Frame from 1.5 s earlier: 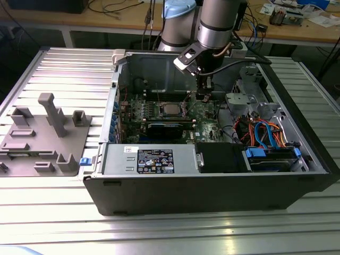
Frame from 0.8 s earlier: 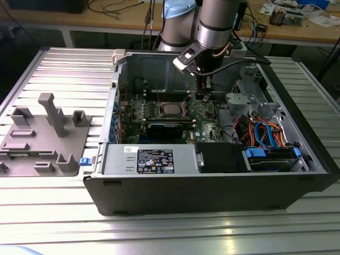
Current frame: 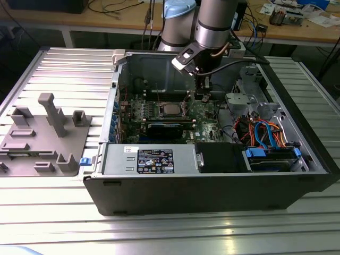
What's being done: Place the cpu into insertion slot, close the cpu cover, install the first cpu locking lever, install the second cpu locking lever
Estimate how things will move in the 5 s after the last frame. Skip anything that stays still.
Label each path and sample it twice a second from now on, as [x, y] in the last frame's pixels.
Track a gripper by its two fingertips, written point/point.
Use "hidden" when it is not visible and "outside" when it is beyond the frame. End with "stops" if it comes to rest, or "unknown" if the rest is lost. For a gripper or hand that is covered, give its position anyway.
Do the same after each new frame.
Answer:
metal CPU socket cover: [189, 103] [188, 103] [188, 103] [188, 103] [187, 103] [187, 102] [186, 102] [185, 102] [182, 103] [178, 106] [173, 108]
gripper: [198, 98]/[198, 98] [198, 98]/[198, 98] [198, 98]/[197, 98] [197, 98]/[197, 98] [196, 98]/[196, 98] [196, 98]/[196, 98] [194, 98]/[194, 98] [192, 98]/[192, 98] [191, 98]/[191, 98] [190, 98]/[190, 98] [184, 100]/[184, 100]

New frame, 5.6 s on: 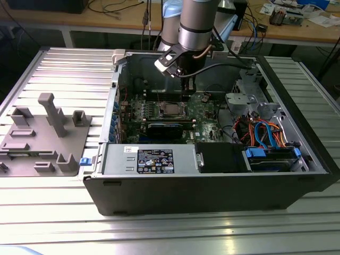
gripper: [184, 100]/[184, 100] [184, 100]/[184, 100] [178, 100]/[178, 100] [172, 102]/[172, 102] [169, 104]/[169, 104] [167, 106]/[167, 106] stops

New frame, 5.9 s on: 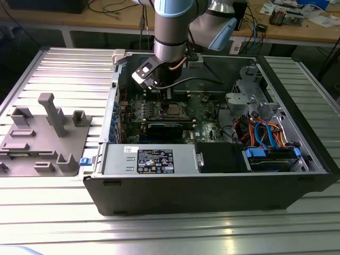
gripper: [164, 108]/[164, 107] [164, 109]/[164, 108] [164, 107]/[164, 107] [169, 107]/[169, 107] [174, 107]/[174, 107] stops

